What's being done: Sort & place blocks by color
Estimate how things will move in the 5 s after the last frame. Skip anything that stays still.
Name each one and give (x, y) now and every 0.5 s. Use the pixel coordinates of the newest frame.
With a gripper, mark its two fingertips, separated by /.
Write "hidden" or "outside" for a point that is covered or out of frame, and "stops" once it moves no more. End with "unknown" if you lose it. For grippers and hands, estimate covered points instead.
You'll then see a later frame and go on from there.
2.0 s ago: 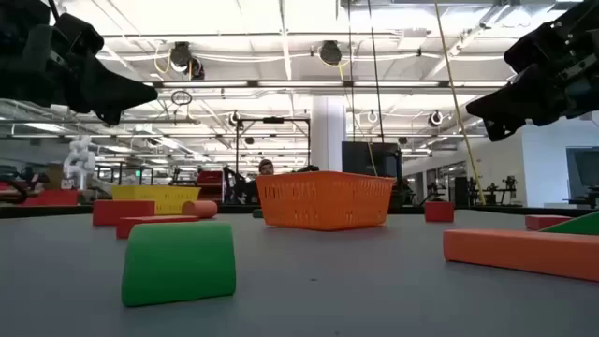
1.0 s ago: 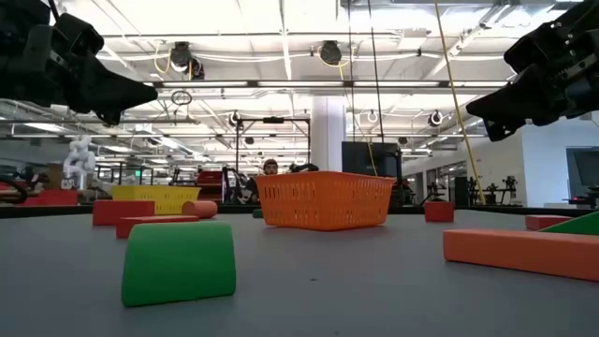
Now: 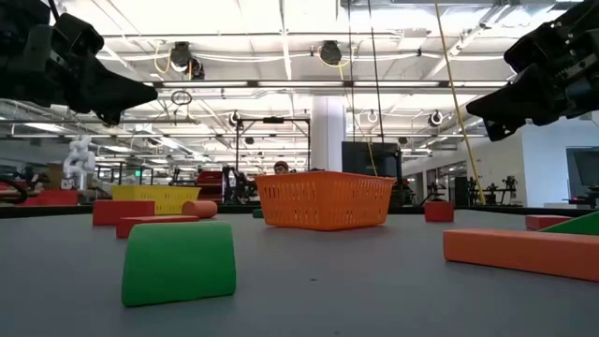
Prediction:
robot's left gripper: (157, 96)/(155, 93) (158, 82)/(156, 79) (163, 66)/(162, 63) (191, 89)/(195, 87) (198, 164)/(217, 164) (187, 198)/(208, 202) (195, 206)/(216, 211) (194, 206)/(214, 211) (194, 206)/(215, 211) (198, 207)/(212, 210) (218, 175)/(218, 175)
robot's right gripper: (475, 116)/(475, 116) (467, 58)/(467, 58) (466, 36)/(466, 36) (450, 65)/(450, 65) (459, 32)/(459, 41) stops

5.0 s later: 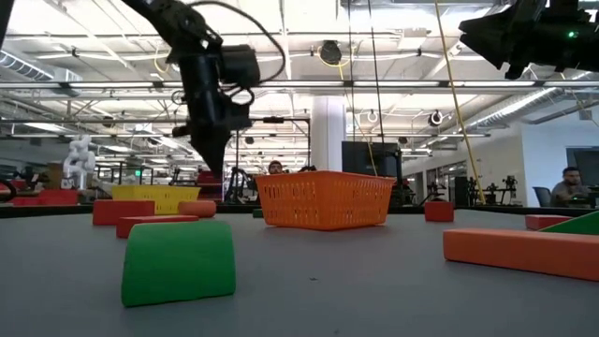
orange cylinder block: (197, 209) (186, 208) (183, 209) (190, 209) (202, 208) (214, 208) (226, 208) (234, 208) (233, 208) (229, 208) (222, 192)
robot's left gripper: (218, 175)/(218, 175) (197, 182)/(203, 184) (173, 208)/(187, 219) (179, 210)/(189, 218) (187, 196)/(199, 201) (199, 197)/(222, 199) (216, 195)/(244, 192) (221, 216)/(250, 214) (228, 213)/(248, 212) (232, 213)/(242, 213) (227, 203)/(237, 203)

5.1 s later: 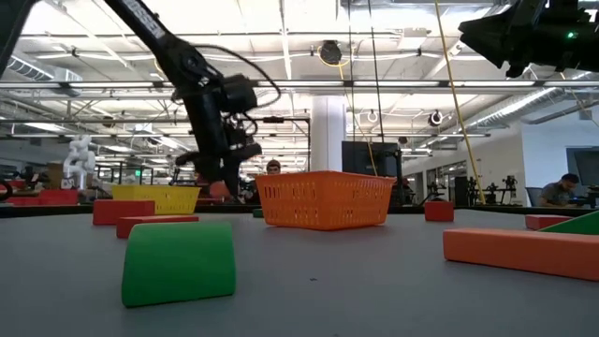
orange cylinder block: (221, 189) (192, 172) (163, 155) hidden hidden hidden hidden hidden hidden hidden hidden
green rectangular block: (265, 213) (265, 213) (265, 213) (265, 213) (265, 213) (265, 213) (265, 213) (265, 213) (266, 213) (265, 212) (290, 187)
robot's left gripper: (225, 192)/(234, 192) (172, 158)/(180, 160) (161, 156)/(169, 160) (157, 154)/(173, 162) (238, 138)/(246, 140) (265, 167)/(265, 170) (274, 197)/(271, 200) (266, 210)/(263, 213) (271, 211)/(268, 215) (264, 211)/(264, 212) (278, 176)/(279, 177)

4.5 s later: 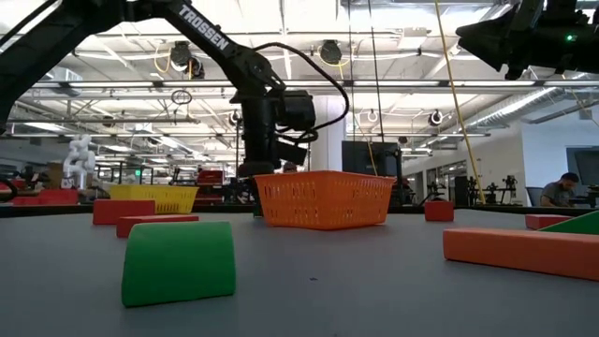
green rectangular block: (265, 212) (290, 187) (316, 163) (329, 156) (322, 175) hidden hidden hidden hidden hidden hidden
robot's left gripper: (264, 211)/(264, 212) (278, 176)/(279, 177) (311, 161)/(313, 161) (325, 149)/(328, 148) (321, 149)/(340, 143) (333, 45)/(351, 29) (304, 70)/(314, 54) (268, 55)/(270, 39) (249, 48)/(246, 35) (245, 41)/(242, 27) (244, 48)/(241, 33)
robot's right gripper: (457, 37)/(459, 46) (457, 36)/(459, 46) (457, 36)/(459, 46) (457, 36)/(459, 46) (462, 24)/(464, 35) (443, 57)/(446, 66) (401, 88)/(408, 94) (354, 122)/(364, 124) (352, 181)/(366, 181) (351, 187)/(365, 187) (345, 185)/(358, 186)

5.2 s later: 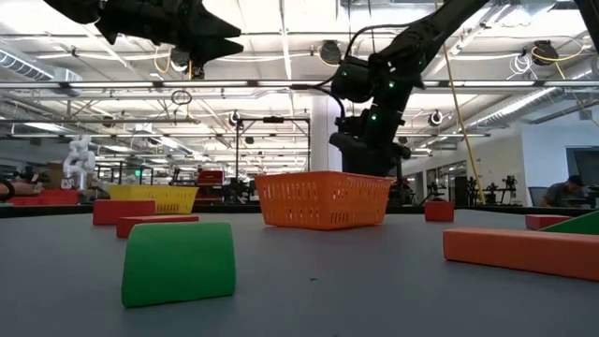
robot's right gripper: (350, 187)/(366, 187) (356, 194)/(379, 193) (353, 200)/(377, 201) (356, 203)/(372, 204) (352, 192)/(361, 193) (325, 106)/(332, 114) (323, 133)/(332, 142) (332, 141)/(345, 152) (398, 180)/(411, 175) (442, 205)/(456, 195) (436, 218)/(450, 212)

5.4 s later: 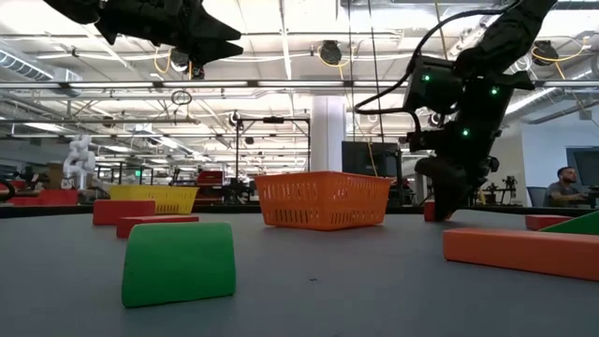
red cube block: (437, 212) (460, 162) hidden hidden hidden hidden hidden hidden hidden hidden hidden
flat red block: (548, 223) (548, 223) (548, 223) (548, 223) (548, 223) (548, 223) (548, 223) (548, 223) (548, 223) (554, 219) (563, 214)
robot's right gripper: (435, 212)/(441, 209) (452, 160)/(457, 168) outside outside outside outside (545, 147)/(553, 167) (529, 191)/(539, 200) (536, 180)/(502, 183) (558, 198)/(513, 195) (577, 229)/(525, 222)

